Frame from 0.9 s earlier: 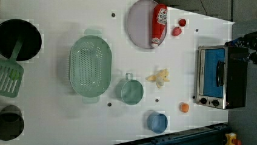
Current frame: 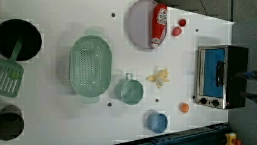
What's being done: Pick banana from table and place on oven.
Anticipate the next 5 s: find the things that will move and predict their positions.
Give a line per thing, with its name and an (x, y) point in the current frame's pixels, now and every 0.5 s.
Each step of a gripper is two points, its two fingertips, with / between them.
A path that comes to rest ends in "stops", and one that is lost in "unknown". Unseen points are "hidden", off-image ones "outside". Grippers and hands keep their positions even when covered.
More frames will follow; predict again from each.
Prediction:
peeled toy banana: (159, 78) (159, 78) (159, 78) (159, 79) (160, 81) (163, 76) (193, 71) (245, 62) (250, 70) (241, 83) (239, 86)
black robot gripper: (234, 75)/(240, 94) (201, 74)/(208, 90) (167, 74)/(176, 87) (156, 75)/(165, 87) (157, 76)/(164, 84) (161, 72)/(167, 78) (190, 65)/(199, 72) outside outside (238, 81)/(246, 90) (240, 69)/(249, 80)

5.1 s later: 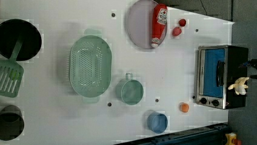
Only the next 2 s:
black robot gripper: (240, 66)/(250, 77) (243, 59)/(252, 73) (241, 67)/(250, 83) (239, 75)/(247, 93) (239, 79)/(246, 98)

